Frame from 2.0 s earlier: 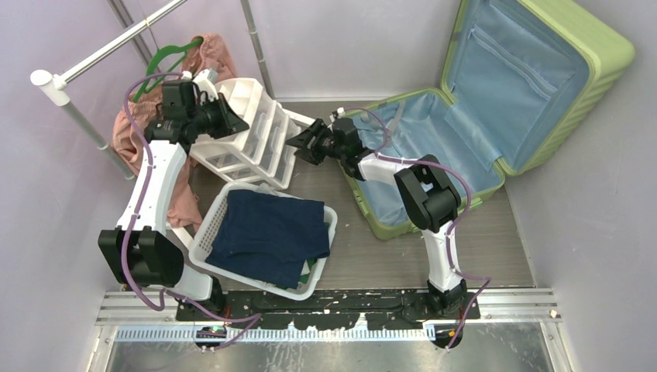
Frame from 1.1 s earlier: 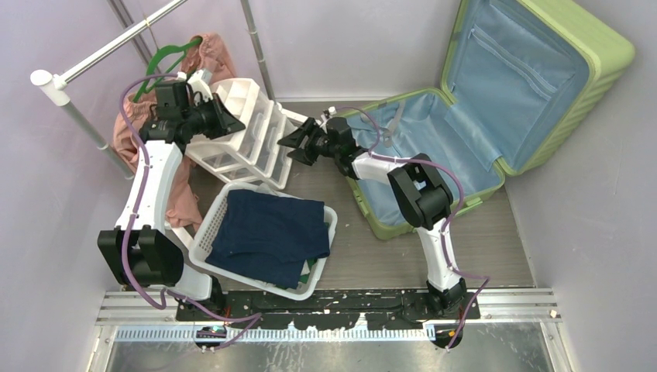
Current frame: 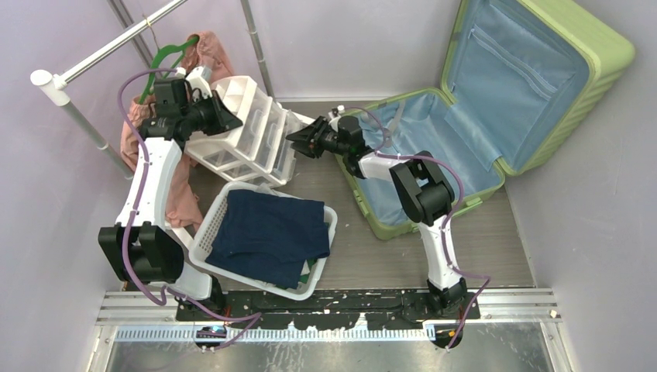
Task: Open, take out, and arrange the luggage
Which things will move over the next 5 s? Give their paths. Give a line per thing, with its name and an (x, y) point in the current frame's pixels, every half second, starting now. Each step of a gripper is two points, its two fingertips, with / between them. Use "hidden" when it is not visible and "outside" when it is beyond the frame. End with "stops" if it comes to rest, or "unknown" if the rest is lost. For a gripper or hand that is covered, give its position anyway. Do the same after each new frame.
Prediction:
white plastic drawer organizer: (239, 130) (246, 131) (253, 132) (248, 131) (241, 130) (238, 129) (237, 129) (237, 128) (242, 128) (244, 127) (251, 126)
clear plastic drawer: (269, 148) (274, 150) (274, 153) (267, 152) (260, 150) (259, 149) (259, 149) (260, 147) (265, 146) (273, 144) (284, 144)
robot's left gripper: (240, 123)/(241, 123) (247, 122)/(248, 121) (258, 127)/(259, 127) (264, 129)/(265, 130) (251, 124)/(252, 124) (246, 123)/(247, 122) (246, 122)/(247, 122) (243, 120)/(244, 120) (245, 119)/(247, 119) (249, 118)/(250, 118) (255, 118)/(256, 118)
robot's right gripper: (287, 136)/(290, 143) (300, 135)/(305, 141) (309, 141)/(316, 146) (294, 138)/(303, 141) (280, 141)/(291, 149) (276, 143)/(285, 153) (270, 142)/(278, 152) (270, 139)/(275, 147) (279, 137)/(283, 144) (289, 133)/(292, 141) (299, 136)/(303, 142)

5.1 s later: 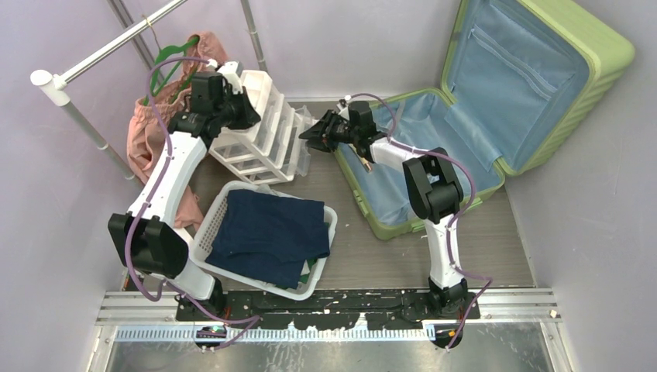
clear plastic drawer: (285, 144) (287, 147) (283, 153) (283, 155) (281, 157) (283, 157) (286, 157) stops
robot's left gripper: (257, 118)/(258, 118) (265, 121)/(267, 121) (268, 129)/(269, 129) (270, 132)/(271, 132) (272, 135)/(273, 135) (272, 135)/(274, 135) (265, 124)/(282, 124) (267, 120)/(285, 119) (272, 134)/(287, 130) (272, 135)/(286, 131) (277, 133)/(288, 127)
robot's right gripper: (301, 136)/(305, 143) (305, 144)/(312, 148) (312, 154)/(321, 155) (296, 147)/(298, 147) (291, 158)/(291, 158) (302, 153)/(303, 153) (298, 143)/(305, 142) (353, 127)/(361, 124) (361, 158)/(371, 153) (361, 167)/(369, 163) (364, 167)/(368, 164)

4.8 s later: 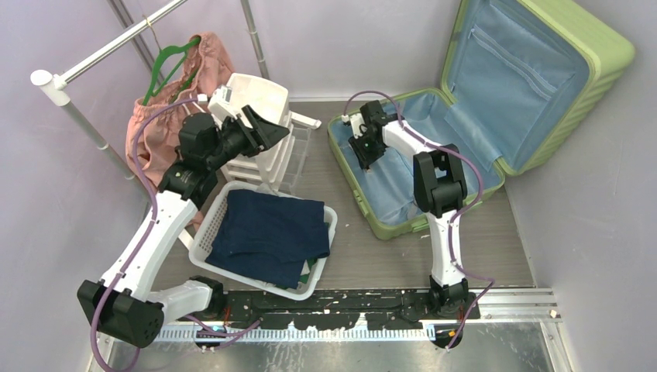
slim beige cosmetic tube: (360, 156) (371, 143) (366, 138) (360, 133) (347, 135) (327, 143) (307, 150) (293, 157) (288, 163) (289, 165) hidden
robot's left gripper: (275, 134)/(287, 129) (289, 127)/(297, 122) (325, 125)/(336, 120) (342, 125)/(353, 119) (354, 127)/(360, 123) (357, 130)/(358, 130) (314, 138)/(316, 138) (296, 148)/(298, 148) (291, 143)/(303, 147) (309, 151)/(310, 151) (307, 161)/(308, 162)
robot's right gripper: (363, 167)/(368, 164) (372, 155)/(377, 154) (371, 140)/(373, 140) (363, 141)/(364, 142) (358, 145)/(359, 145) (356, 150)/(359, 150) (361, 157)/(371, 154) stops

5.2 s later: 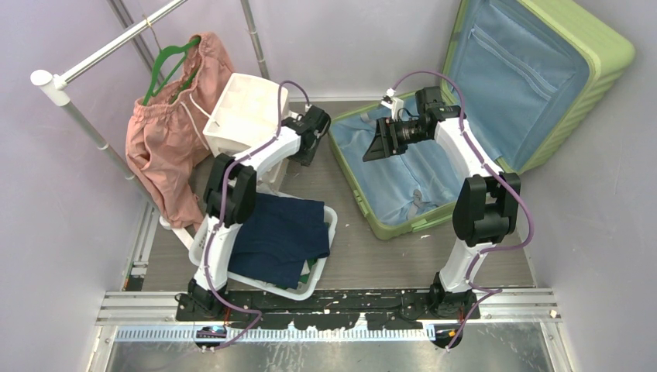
robot's left gripper: (290, 158)/(301, 162) (293, 147)/(305, 152) (277, 95)/(303, 94) (253, 79)/(276, 75) (251, 77)/(273, 75) (250, 80)/(272, 78) (247, 83)/(269, 82) (246, 86)/(267, 84) stops
robot's right gripper: (364, 159)/(375, 156) (369, 159)/(380, 154) (419, 111)/(443, 101) (465, 71)/(505, 73) (475, 73)/(514, 82) stops

